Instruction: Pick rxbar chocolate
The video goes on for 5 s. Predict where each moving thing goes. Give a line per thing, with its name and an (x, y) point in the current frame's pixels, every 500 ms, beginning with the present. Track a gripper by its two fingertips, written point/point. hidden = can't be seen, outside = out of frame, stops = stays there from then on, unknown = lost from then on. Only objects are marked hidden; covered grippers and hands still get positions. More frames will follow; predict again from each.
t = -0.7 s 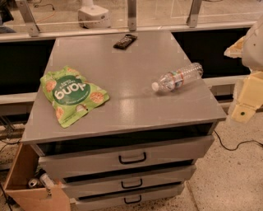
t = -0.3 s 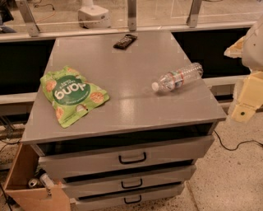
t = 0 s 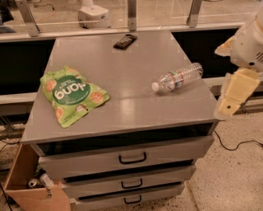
robot gripper: (220, 118)/(223, 94) (196, 93)/(201, 74) (172, 74)/(178, 59) (150, 62)/(158, 50) (137, 61)/(144, 49) (123, 58)/(130, 47) (111, 53)/(118, 43) (112, 52)/(119, 42) (113, 51)/(119, 42) (115, 52)/(121, 42) (117, 50)/(122, 41)

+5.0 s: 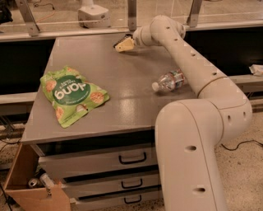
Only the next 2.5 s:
black rxbar chocolate bar: (125, 42) (123, 41) (121, 40) (121, 38) (116, 33) (113, 28)
robot gripper: (117, 50)/(122, 41) (118, 49)/(122, 41) (122, 47)/(123, 40) (122, 41)/(123, 36) (119, 34)/(119, 29) (116, 28)/(116, 23)

